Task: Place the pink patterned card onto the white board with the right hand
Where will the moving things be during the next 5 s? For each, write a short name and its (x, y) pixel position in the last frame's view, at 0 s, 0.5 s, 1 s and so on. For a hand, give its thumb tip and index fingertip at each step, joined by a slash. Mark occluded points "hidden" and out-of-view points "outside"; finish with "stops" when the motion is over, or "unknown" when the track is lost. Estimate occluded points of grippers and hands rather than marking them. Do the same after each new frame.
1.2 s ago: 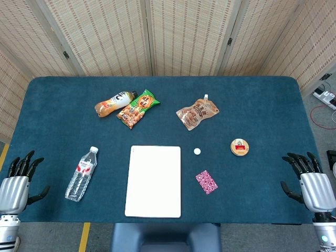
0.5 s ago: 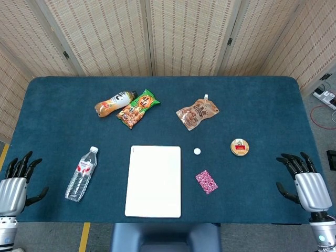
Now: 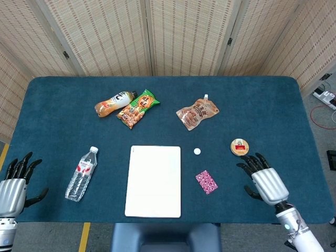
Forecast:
pink patterned card: (207, 182) (207, 182) (207, 182) (207, 182) (207, 182) (208, 182) (204, 180) (187, 174) (170, 170) (165, 170) (165, 170)
left robot hand: (48, 188)/(41, 160) (45, 190)/(39, 162) (45, 191)/(39, 163) (44, 191)/(39, 163) (44, 191)/(39, 163) (45, 191)/(39, 163) (45, 190)/(39, 163) (42, 191)/(36, 163) (39, 192)/(33, 164) (39, 193)/(33, 165) (43, 192)/(37, 164)
right robot hand: (245, 186)/(237, 165) (221, 191)/(207, 168) (214, 194)/(198, 170) (214, 195)/(198, 172) (213, 194)/(199, 172) (214, 193)/(201, 172) (210, 190)/(197, 170) (194, 183)/(180, 164) (178, 177)/(163, 156) (182, 171)/(167, 147) (203, 159)/(193, 140)

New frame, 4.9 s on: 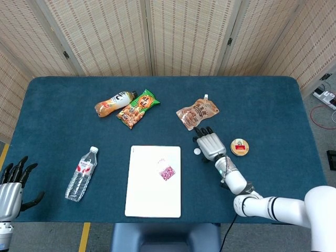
small white round magnet: (197, 151) (197, 151) (197, 151) (197, 151) (196, 151) (187, 155) (170, 164) (165, 169) stops
right robot hand: (204, 160)/(193, 140) (203, 159)/(194, 144) (200, 157)/(193, 143) (201, 157)/(194, 144) (199, 157)/(193, 144) (191, 160)/(184, 148) (174, 169)/(166, 156) (169, 174)/(158, 160) (173, 173)/(160, 157) (192, 165)/(181, 147) (237, 161)/(231, 139)

